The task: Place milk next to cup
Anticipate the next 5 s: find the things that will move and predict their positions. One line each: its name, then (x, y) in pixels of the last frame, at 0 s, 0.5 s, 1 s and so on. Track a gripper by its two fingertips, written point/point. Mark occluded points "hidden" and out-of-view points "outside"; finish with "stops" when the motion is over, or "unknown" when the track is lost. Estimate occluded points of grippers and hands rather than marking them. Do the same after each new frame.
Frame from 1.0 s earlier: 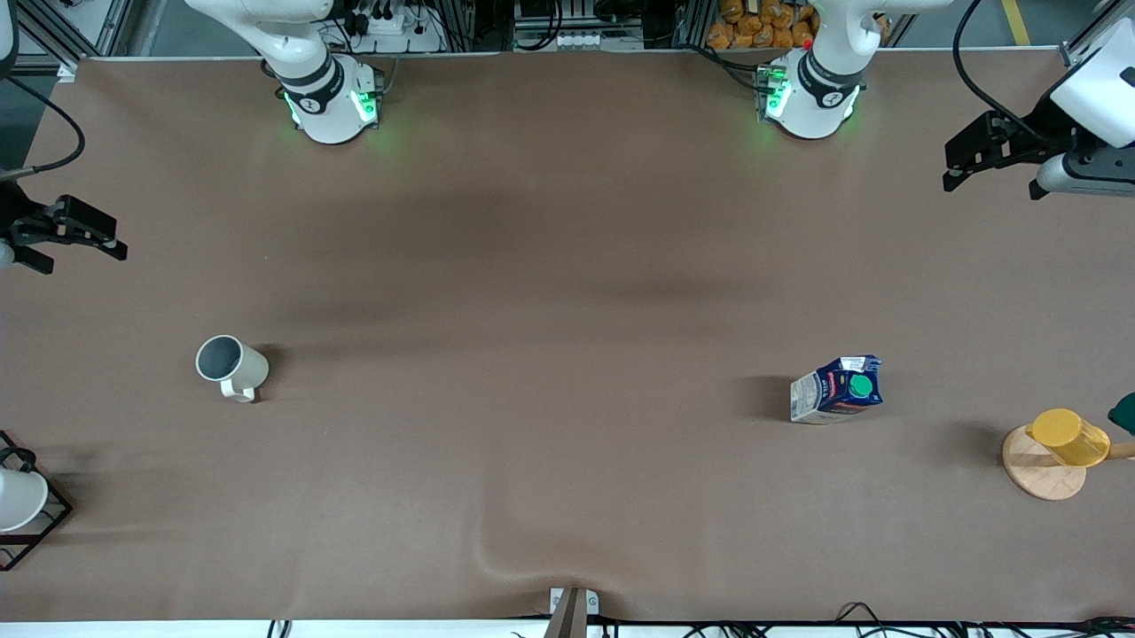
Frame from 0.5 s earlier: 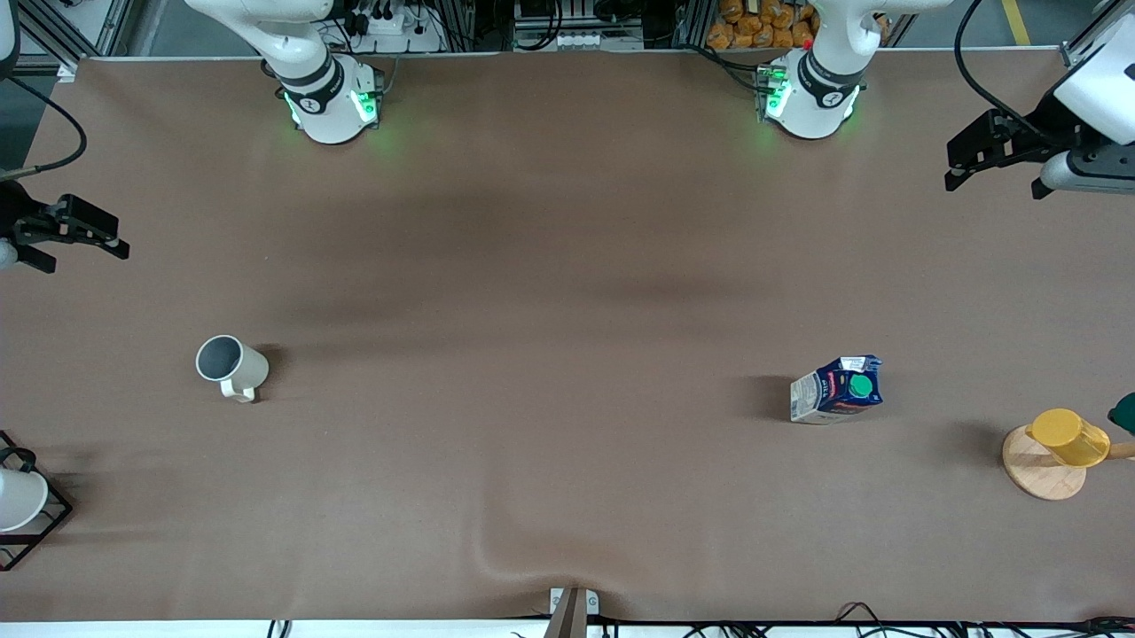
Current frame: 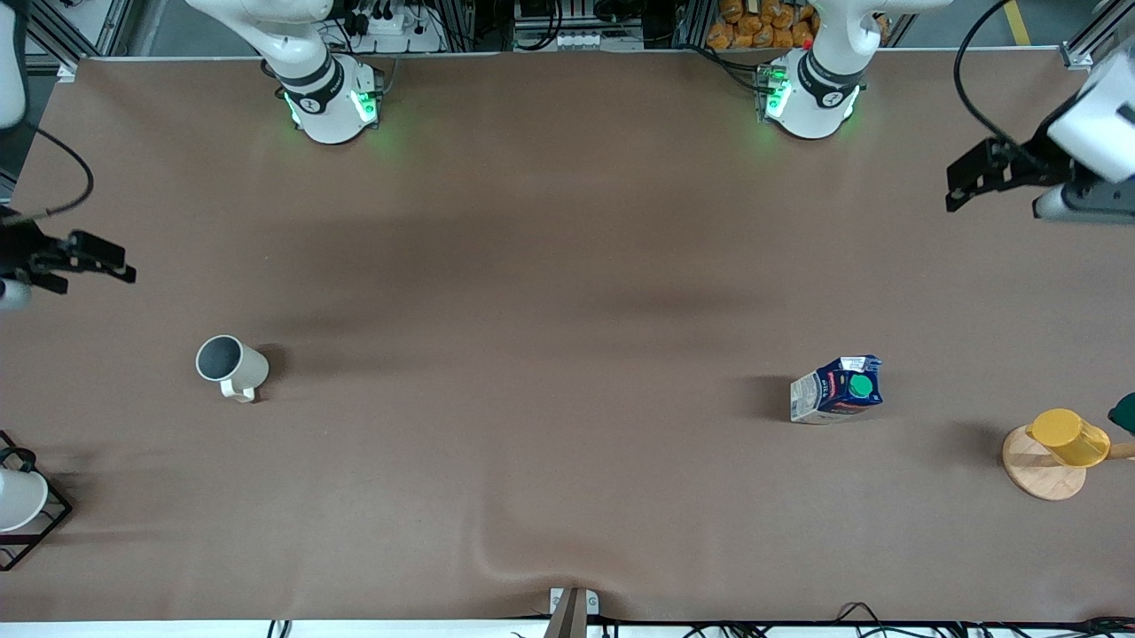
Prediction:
white mug with grey inside: (231, 367) (231, 367) (231, 367) (231, 367) (231, 367) (246, 367) (307, 358) (424, 339) (527, 344) (570, 349) (572, 345)
blue and white milk carton: (835, 390) (835, 390) (835, 390) (835, 390) (835, 390) (835, 390) (842, 395) (856, 376) (792, 356) (786, 349) (750, 331)
robot's left gripper: (950, 209)/(1029, 213) (899, 329)/(966, 326) (847, 380)/(906, 378) (840, 388)/(899, 389) (827, 386)/(884, 387) (827, 387)/(865, 390) (842, 391)/(865, 392) (868, 361)/(892, 363) (798, 337)/(821, 338) (793, 331)/(816, 331) (772, 323)/(795, 324)
robot's right gripper: (69, 287)/(132, 278) (99, 340)/(155, 334) (133, 381)/(185, 374) (166, 384)/(207, 373) (186, 377)/(219, 366) (212, 370)/(214, 370) (257, 355)/(259, 355) (395, 330)/(397, 330) (509, 331)/(511, 332) (552, 335)/(555, 337) (530, 331)/(563, 351)

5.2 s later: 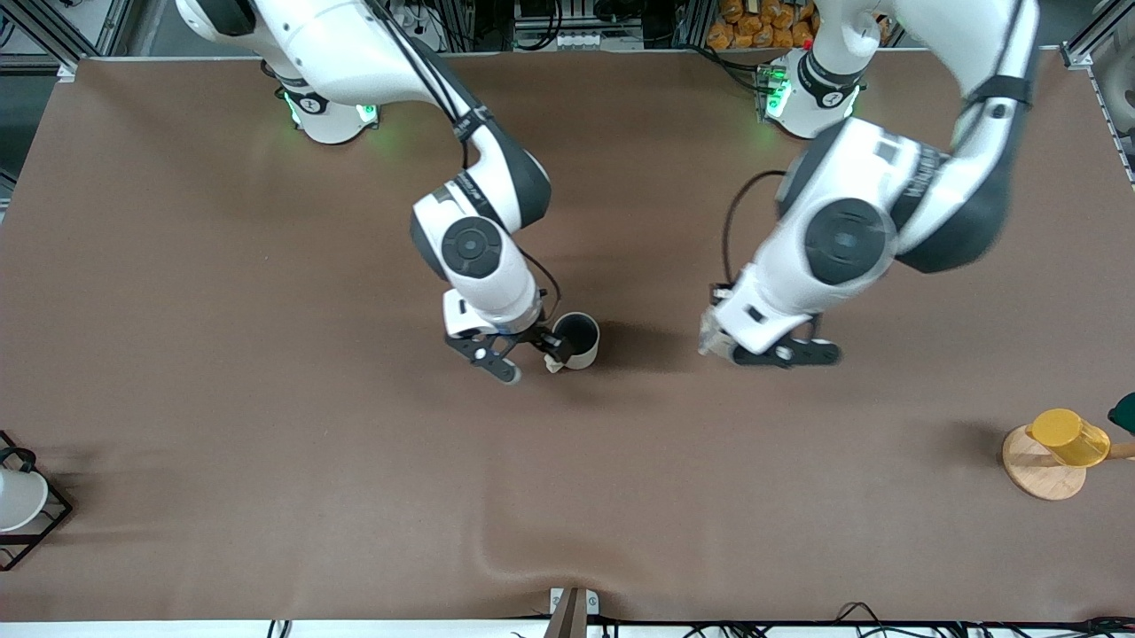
blue and white milk carton: (736, 324) hidden hidden (578, 280) stops
robot's left gripper: (739, 307)/(761, 306) (664, 274)/(685, 273) (600, 255)/(620, 254) (568, 262)/(587, 260) (574, 276)/(593, 274) (571, 283)/(589, 281) (564, 283)/(589, 281) (547, 263)/(602, 258) (692, 322)/(754, 302) (907, 307)/(976, 292) (1003, 207)/(1083, 204)
robot's right gripper: (515, 330)/(556, 356) (351, 348)/(402, 369) (167, 375)/(222, 378) (75, 347)/(132, 345) (65, 265)/(126, 261) (101, 252)/(162, 247) (89, 253)/(156, 249) (88, 253)/(154, 249) stops

